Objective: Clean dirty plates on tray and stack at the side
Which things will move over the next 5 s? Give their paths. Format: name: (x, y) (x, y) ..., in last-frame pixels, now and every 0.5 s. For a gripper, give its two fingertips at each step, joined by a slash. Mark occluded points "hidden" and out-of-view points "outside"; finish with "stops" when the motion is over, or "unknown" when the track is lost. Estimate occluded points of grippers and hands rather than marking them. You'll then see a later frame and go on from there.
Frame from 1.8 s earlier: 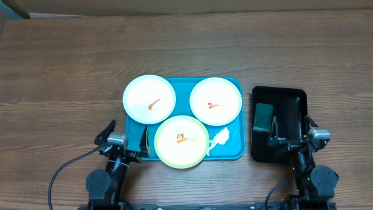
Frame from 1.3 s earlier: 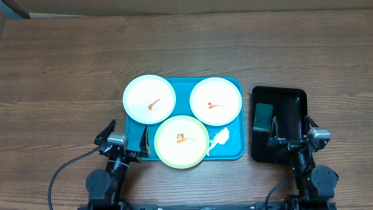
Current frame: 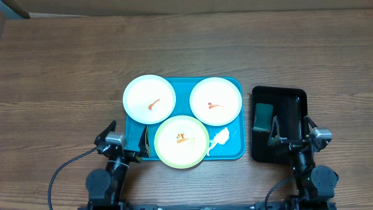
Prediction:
robot's left gripper: (115, 123)/(145, 127) (110, 131)/(141, 132) (116, 136)/(145, 132) (126, 135)/(151, 130) (137, 140)/(154, 136) (155, 145)/(163, 144) (158, 142)/(158, 142) (153, 138)/(153, 138) stops
robot's right gripper: (275, 119)/(304, 118) (276, 125)/(305, 128) (272, 123)/(301, 131) (269, 120)/(297, 130) (269, 119)/(296, 128) (269, 119)/(296, 128) (269, 118)/(296, 128) (270, 112)/(292, 119) (261, 116)/(276, 121) (258, 117)/(272, 121) (258, 117)/(272, 121)

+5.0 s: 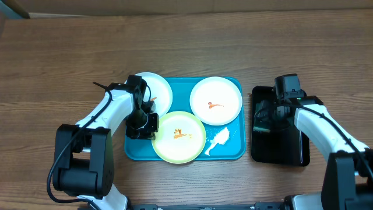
green sponge: (263, 117) (262, 118) (263, 118) (263, 118) (262, 118) (263, 117) (267, 114) (266, 113) (265, 118) (267, 112) (232, 119)
robot's right gripper: (258, 117)/(272, 121) (259, 120)/(272, 124) (261, 113)/(276, 117) (259, 118)/(272, 121) (262, 119)/(269, 121) (265, 124)/(266, 124) (274, 112)/(275, 112) (268, 120)/(269, 120) (269, 119)/(270, 119) (271, 111)/(271, 112) (239, 117)/(239, 117)

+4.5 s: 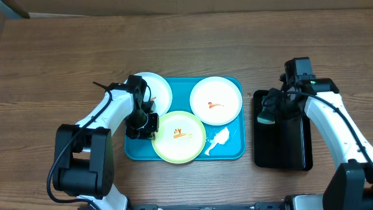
yellow-green plate: (179, 137) (181, 135) (183, 133) (183, 134) (183, 133) (184, 133) (183, 130) (182, 131) (182, 132) (183, 131) (183, 129)
pinkish-white plate: (216, 101) (218, 98) (219, 95) (220, 95) (220, 94) (220, 94) (220, 93) stops
green sponge: (268, 111) (230, 119) (196, 128) (179, 134) (184, 130) (195, 132) (196, 127) (186, 123) (179, 132) (182, 130) (187, 120)
robot's right gripper: (270, 112)/(270, 112) (236, 118)/(236, 118) (196, 128)/(197, 128) (180, 140)/(180, 140) (187, 132)/(187, 132) (198, 134)/(199, 134) (198, 126)/(200, 126) (192, 121)/(193, 121) (178, 136)/(179, 135) (194, 134)/(194, 134) (202, 113)/(202, 113)

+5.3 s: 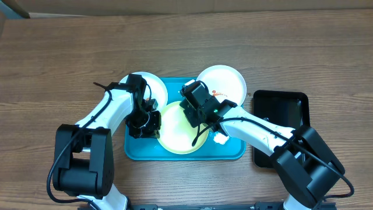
yellow-green plate: (183, 128) (183, 130) (183, 132) (180, 111) (183, 105) (187, 102) (185, 98) (185, 98) (185, 98) (185, 98) (180, 97)
green sponge: (191, 113) (197, 109) (215, 107) (270, 109) (278, 116) (272, 121) (265, 125) (268, 121) (277, 115) (274, 120) (274, 120)
robot's left gripper: (157, 137)/(157, 137) (157, 137)/(157, 137) (157, 137)/(157, 137) (152, 116)/(152, 116) (153, 106)/(153, 106) (163, 99)/(163, 99) stops
robot's right gripper: (195, 109)/(195, 109) (196, 110)/(196, 109) (213, 101)/(213, 101) (274, 108)/(274, 108) (284, 119)/(284, 119) (269, 119)/(269, 119) (266, 129)/(266, 129) (269, 125)/(269, 125) (282, 112)/(282, 112) (277, 123)/(277, 123) (277, 120)/(277, 120)

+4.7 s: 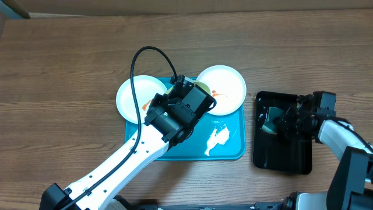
yellow-green plate: (185, 98) (176, 96) (143, 91) (98, 93) (90, 108) (91, 116) stops
pale blue-white plate: (142, 100) (142, 100) (143, 100) (145, 100) (149, 100) (149, 100) (149, 100) (149, 100) (150, 100) (153, 103) (165, 112)
green sponge: (273, 120) (276, 120) (278, 120) (278, 120) (278, 120) (278, 120) (278, 120) (278, 121) (278, 121) (278, 120) (279, 114)
robot's left gripper: (160, 100)/(160, 100) (158, 101)/(158, 101) (114, 98)/(114, 98) (71, 114)/(71, 114) (69, 128)/(69, 128) (63, 140)/(75, 126) (98, 98)/(111, 89) (110, 91)/(129, 87) (120, 99)/(126, 98) (125, 109)/(125, 109) (132, 118)/(132, 118)
robot's right gripper: (274, 124)/(274, 124) (280, 121)/(280, 121) (281, 122)/(281, 122) (281, 122)/(281, 122) (281, 122)/(281, 122) (281, 122)/(281, 122) (281, 122)/(282, 122) (281, 123)/(281, 123) stops

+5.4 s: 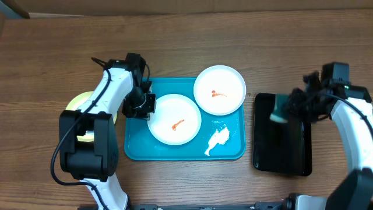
pale blue-white plate: (174, 120) (178, 120) (178, 120) (180, 120) (180, 119) (179, 119) (179, 120) (180, 120) (180, 121) (178, 127) (178, 127)
green sponge: (280, 109) (216, 108) (181, 123) (180, 124) (187, 120) (190, 115) (183, 109) (184, 111) (191, 108) (186, 118) (180, 131)
robot's right gripper: (282, 109)/(282, 109) (217, 109)/(217, 109) (184, 126)/(184, 126) (184, 125)/(184, 125) (195, 119)/(196, 119) (194, 124)/(195, 123) (184, 111)/(184, 111) (189, 111)/(189, 111) (195, 110)/(195, 110) (188, 122)/(188, 122) (185, 135)/(185, 135)

